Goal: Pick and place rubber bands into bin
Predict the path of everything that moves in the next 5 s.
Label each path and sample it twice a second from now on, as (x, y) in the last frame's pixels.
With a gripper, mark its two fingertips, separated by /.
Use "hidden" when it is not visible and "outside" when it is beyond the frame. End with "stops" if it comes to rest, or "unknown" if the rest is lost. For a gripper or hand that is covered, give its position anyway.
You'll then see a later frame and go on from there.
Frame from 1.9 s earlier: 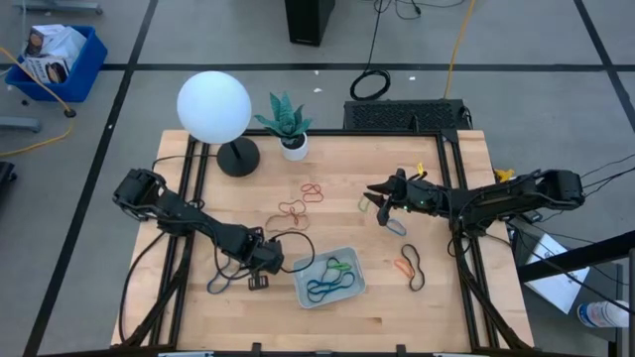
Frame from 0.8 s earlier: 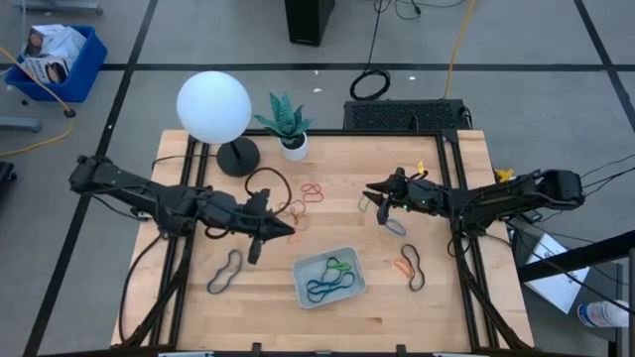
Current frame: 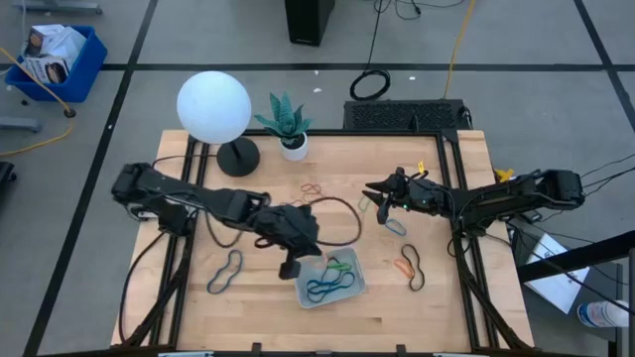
orange rubber band: (319, 258) (330, 265) (328, 268) (325, 273) stops
robot's left gripper: (321, 253)/(321, 253) (324, 262)/(324, 262) (323, 267)/(323, 267) (323, 266)/(323, 267) (323, 266)/(323, 267) (323, 265)/(323, 268) (318, 255)/(318, 259) (294, 226)/(294, 229) (269, 214)/(271, 224) (232, 221)/(240, 233) (225, 250)/(235, 259)

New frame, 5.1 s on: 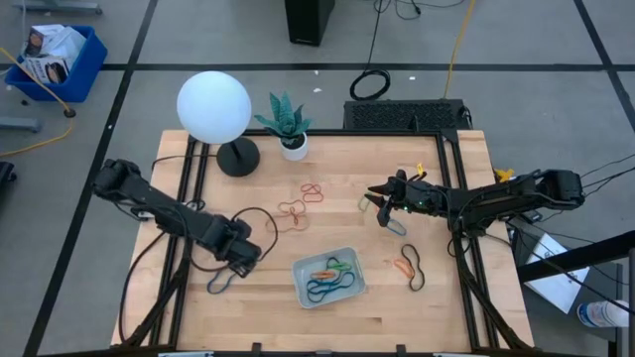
thick blue rubber band: (225, 272) (225, 272) (225, 272) (225, 272) (225, 272) (225, 272) (229, 272) (251, 259) (287, 238) (308, 245) (326, 266)
robot's left gripper: (225, 251)/(235, 260) (223, 253)/(233, 261) (223, 254)/(233, 261) (226, 252)/(235, 261) (226, 253)/(235, 261) (230, 257)/(231, 257) (234, 257)/(234, 257) (275, 259)/(275, 260) (288, 231)/(288, 231) (310, 237)/(310, 238) (333, 254)/(333, 255)

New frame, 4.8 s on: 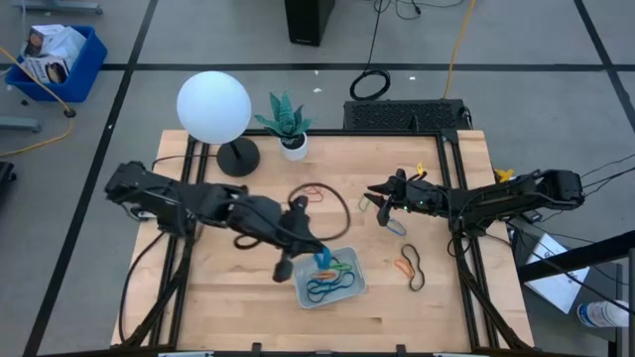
thick blue rubber band: (322, 259) (330, 276) (333, 280) (335, 281) (332, 282) stops
robot's left gripper: (327, 249)/(327, 249) (339, 263)/(339, 264) (337, 267)/(337, 268) (330, 269)/(330, 269) (330, 268)/(330, 271) (330, 268)/(330, 270) (331, 261)/(331, 262) (306, 211)/(306, 214) (277, 204)/(277, 206) (271, 209)/(272, 213) (271, 209)/(272, 213)

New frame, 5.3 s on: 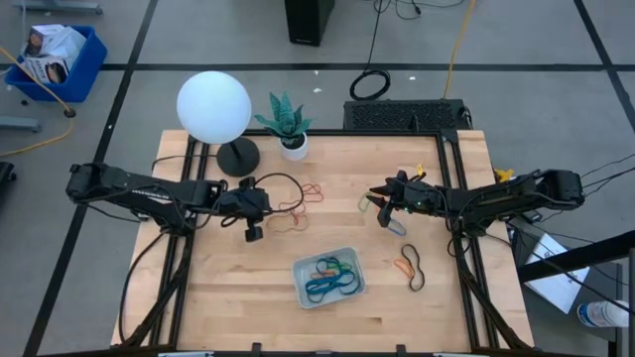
large tan rubber band: (287, 223) (287, 223) (287, 223) (287, 223) (287, 223) (287, 223) (287, 221) (289, 216) (291, 210) (293, 215) (306, 249)
thin red rubber band: (293, 210) (293, 210) (293, 210) (293, 210) (293, 210) (293, 210) (293, 210) (285, 224) (277, 238) (277, 238) hidden
robot's left gripper: (272, 209)/(272, 213) (271, 205)/(273, 217) (274, 212)/(275, 224) (277, 221)/(277, 233) (276, 225)/(276, 237) (280, 228)/(279, 232) (281, 229)/(281, 229) (285, 228)/(285, 228) (289, 203)/(289, 204) (291, 206)/(291, 207) (306, 248)/(306, 249)

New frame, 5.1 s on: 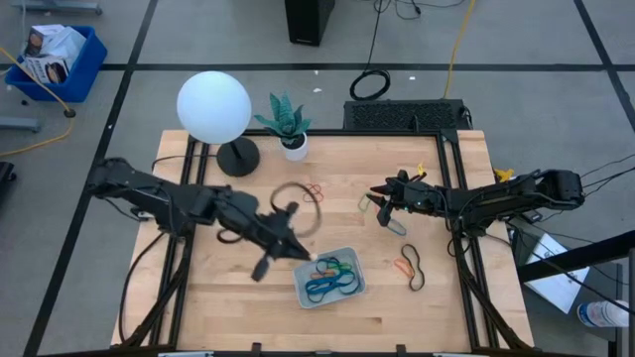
large tan rubber band: (309, 257) (327, 266) (331, 276) (330, 277) stops
robot's left gripper: (312, 257)/(312, 257) (328, 274)/(328, 274) (326, 280)/(326, 281) (326, 274)/(326, 275) (325, 273)/(325, 276) (316, 248)/(316, 252) (287, 206)/(287, 210) (271, 200)/(271, 203) (270, 191)/(270, 195) (264, 189)/(265, 205) (270, 209)/(271, 223)
robot's right gripper: (367, 195)/(370, 189) (369, 197)/(372, 192) (378, 204)/(382, 199) (376, 201)/(379, 197) stops

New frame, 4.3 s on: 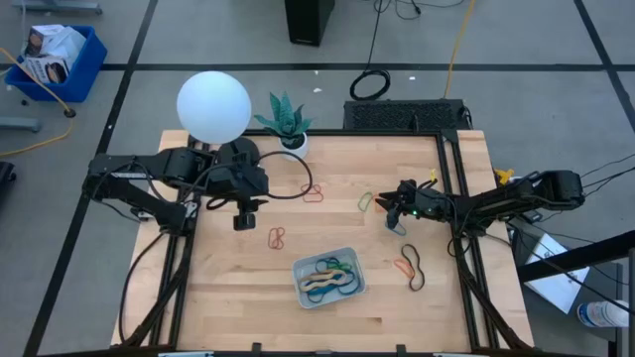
thin red rubber band: (277, 238) (277, 238) (277, 238) (277, 238) (277, 238) (279, 238) (280, 239) (292, 221) (300, 226) (312, 249) (324, 272)
robot's left gripper: (267, 188)/(267, 200) (263, 199)/(263, 214) (274, 215)/(274, 228) (274, 221)/(274, 233) (272, 225)/(273, 234) (276, 229)/(276, 229) (282, 233)/(282, 233) (290, 211)/(290, 211) (295, 207)/(295, 207) (316, 248)/(316, 248) (327, 270)/(327, 270)

